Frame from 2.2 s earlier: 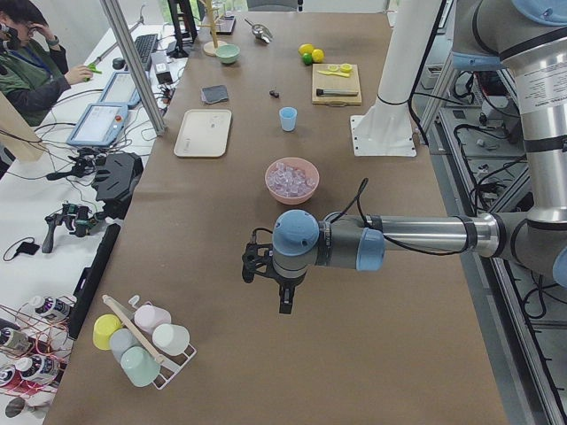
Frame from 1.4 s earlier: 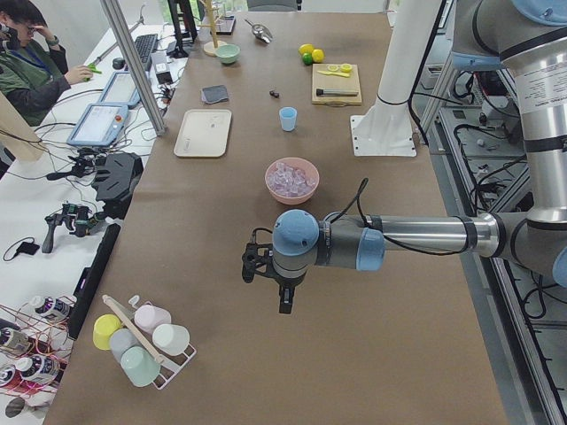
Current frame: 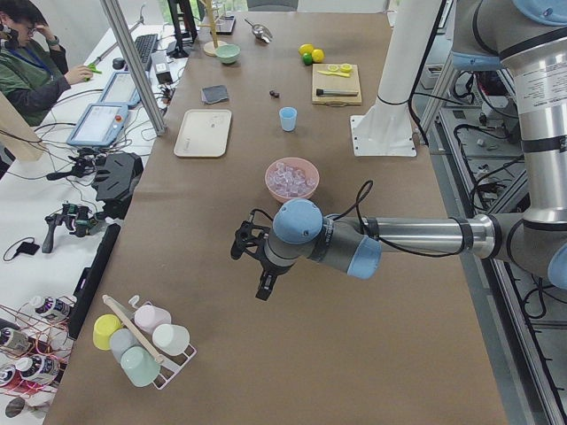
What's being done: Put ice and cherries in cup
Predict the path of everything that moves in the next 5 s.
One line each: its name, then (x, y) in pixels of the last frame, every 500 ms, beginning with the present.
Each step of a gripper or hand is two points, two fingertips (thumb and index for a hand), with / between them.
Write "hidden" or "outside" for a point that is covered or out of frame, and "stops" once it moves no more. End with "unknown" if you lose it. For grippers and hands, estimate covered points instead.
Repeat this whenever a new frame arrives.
robot's left gripper: (263, 292)/(273, 261) (254, 280)/(270, 251) (253, 260)/(269, 234) (255, 226)/(269, 204) (272, 199)/(283, 179) (283, 183)/(292, 165) (288, 182)/(297, 164) (293, 188)/(300, 171) (296, 188)/(303, 173) (297, 186)/(301, 178) (297, 185)/(300, 179)
robot's right gripper: outside outside outside (277, 11)/(277, 4) stops

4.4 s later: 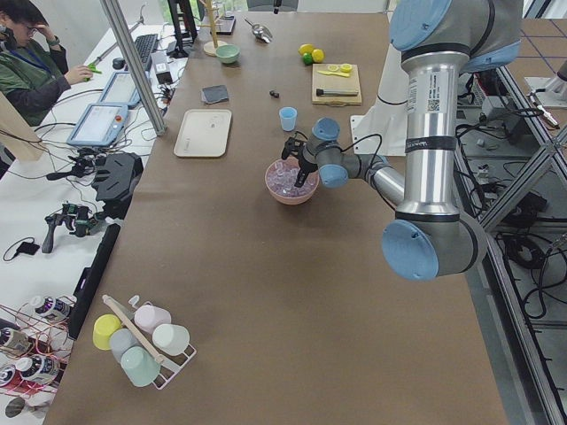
clear ice cube: (297, 185) (297, 184) (299, 177) (296, 161) (290, 140) (286, 125) hidden hidden hidden hidden hidden
robot's left gripper: (297, 186)/(301, 177) (297, 185)/(300, 179) (296, 180)/(299, 174) (295, 160)/(297, 154) (287, 133)/(288, 127) (283, 118)/(284, 112) (287, 112)/(288, 106) (294, 110)/(295, 104) (290, 105)/(291, 99) (289, 109)/(291, 95) (292, 118)/(295, 100)

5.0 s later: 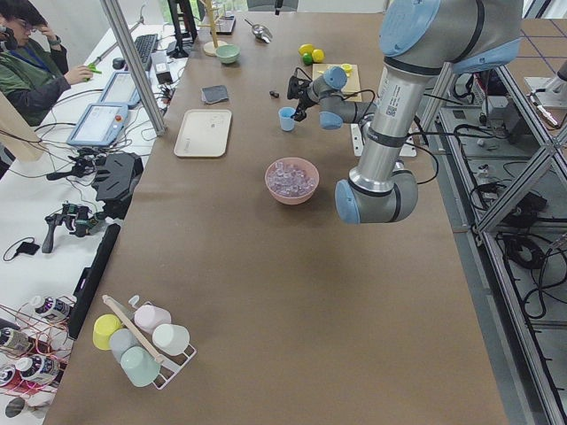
robot's left gripper: (293, 118)/(295, 101) (291, 144)/(296, 127) (281, 168)/(290, 152) (278, 177)/(287, 161) (278, 178)/(287, 163) (280, 181)/(289, 166) (283, 183)/(292, 167) (284, 183)/(294, 168) (284, 184)/(293, 170) stops

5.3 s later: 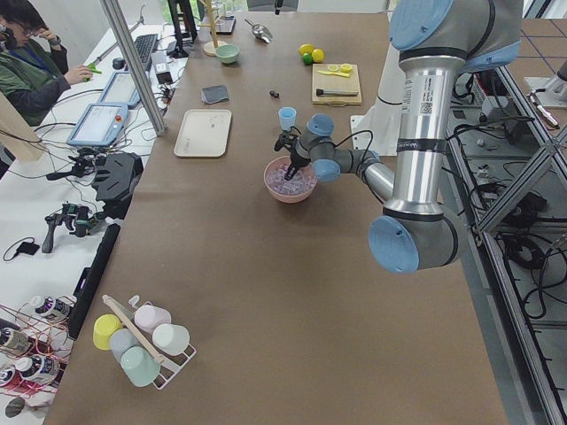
clear ice cube: (287, 179) (287, 165) (287, 152) (287, 138) (289, 118) (288, 113) (287, 111) hidden hidden hidden hidden
hand on the left: (33, 35)/(30, 30) (33, 34)/(30, 30) (34, 33)/(31, 29) (34, 33)/(31, 28) (30, 32)/(23, 21) (26, 37)/(19, 26) (22, 44)/(16, 33) (20, 47)/(16, 37) stops
robot's left gripper: (287, 180)/(291, 174) (287, 178)/(290, 173) (288, 165)/(290, 159) (284, 137)/(286, 131) (286, 116)/(286, 110) (284, 108)/(284, 101) (285, 108)/(285, 101) (288, 113)/(289, 94) (294, 118)/(298, 100) (297, 140)/(302, 124) (298, 166)/(303, 151)

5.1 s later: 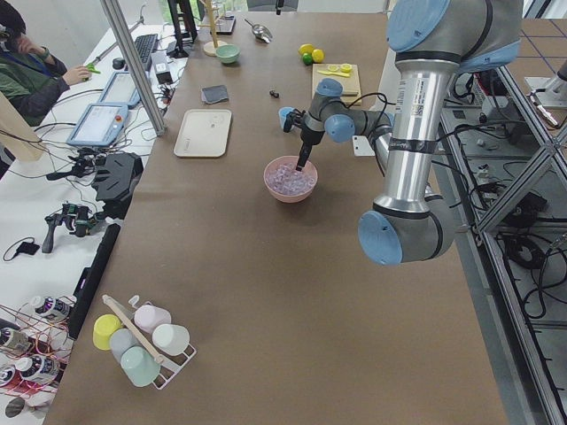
clear ice cube: (289, 182) (289, 182) (289, 182) (289, 182) (289, 182) (289, 181) (289, 179) (289, 176) (287, 154) (286, 131) hidden
robot's left gripper: (298, 170)/(303, 156) (294, 178)/(300, 164) (290, 180)/(295, 169) (288, 182)/(292, 171) (288, 183)/(292, 173) (290, 183)/(293, 175) (290, 182)/(292, 178) (290, 176)/(291, 172) (287, 147)/(288, 143) (283, 126)/(284, 122) (284, 113)/(284, 109)

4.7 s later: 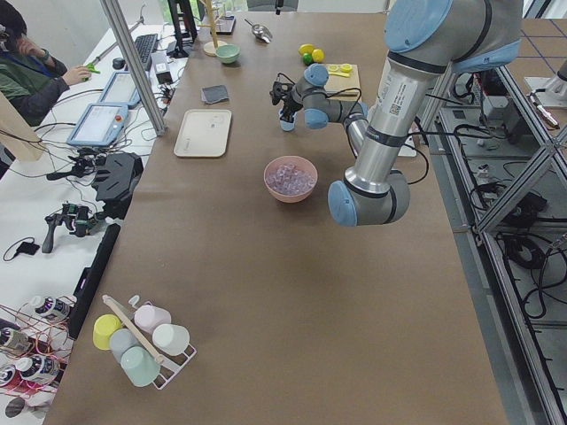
robot's left gripper: (282, 120)/(283, 115) (287, 110)/(287, 106) (287, 107)/(287, 102) (288, 114)/(288, 99) (287, 131)/(294, 115) (275, 162)/(283, 148) (262, 213)/(275, 197) (274, 263)/(283, 238) (275, 268)/(283, 243) stops
robot's right gripper: (279, 16)/(278, 10) (279, 16)/(278, 11) (279, 17)/(278, 11) (279, 18)/(278, 12) (274, 22)/(274, 17) (268, 41)/(270, 34) (269, 64)/(271, 56) (276, 81)/(278, 70) (277, 92)/(279, 83) (276, 93)/(278, 87) (277, 94)/(278, 89)

